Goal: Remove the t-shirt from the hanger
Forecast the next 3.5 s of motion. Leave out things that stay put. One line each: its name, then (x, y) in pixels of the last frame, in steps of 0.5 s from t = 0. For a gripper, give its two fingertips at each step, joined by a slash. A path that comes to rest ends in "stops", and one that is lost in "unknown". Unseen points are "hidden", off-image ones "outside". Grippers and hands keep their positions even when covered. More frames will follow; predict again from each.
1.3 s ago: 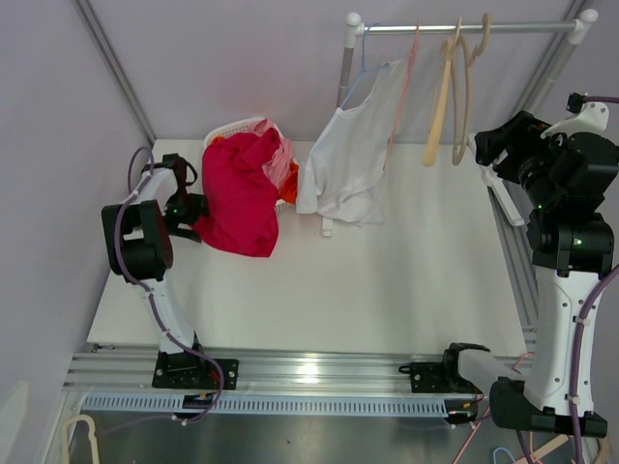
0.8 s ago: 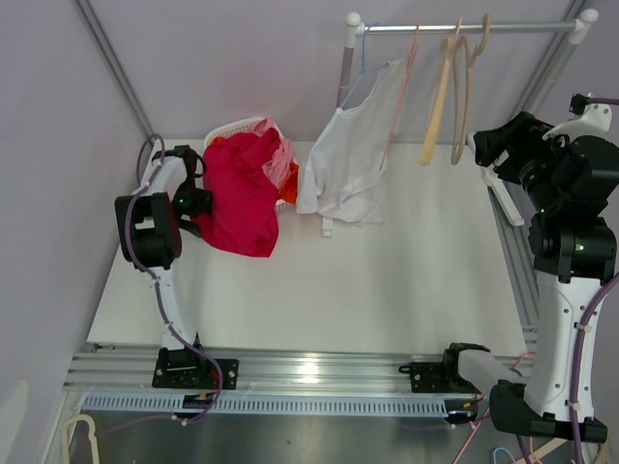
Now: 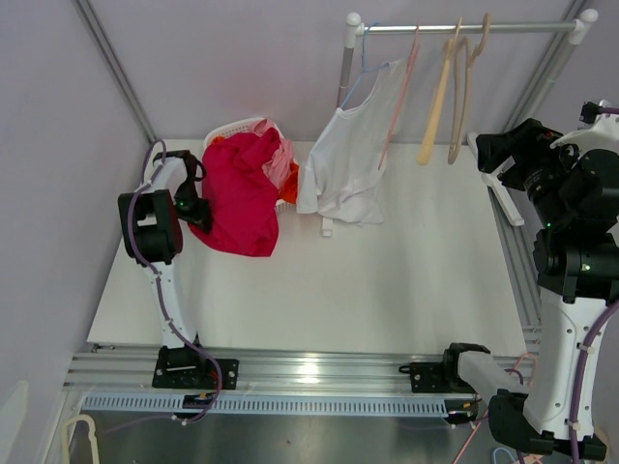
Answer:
red t-shirt: (239, 193) (238, 193) (243, 172) (255, 161) (257, 171) stops
robot's left gripper: (207, 233)/(207, 233) (205, 237)/(205, 237) (219, 125)/(219, 125) (258, 136)/(258, 136) (250, 172)/(257, 163) (230, 124)/(251, 103) (224, 212)/(250, 213) (223, 245)/(250, 249)
robot's right gripper: (482, 136)/(514, 147) (481, 137)/(513, 148) (474, 138)/(505, 149) (472, 137)/(502, 148) (468, 140)/(498, 151) (468, 142)/(499, 153) (448, 198)/(482, 207) (433, 244)/(465, 249)

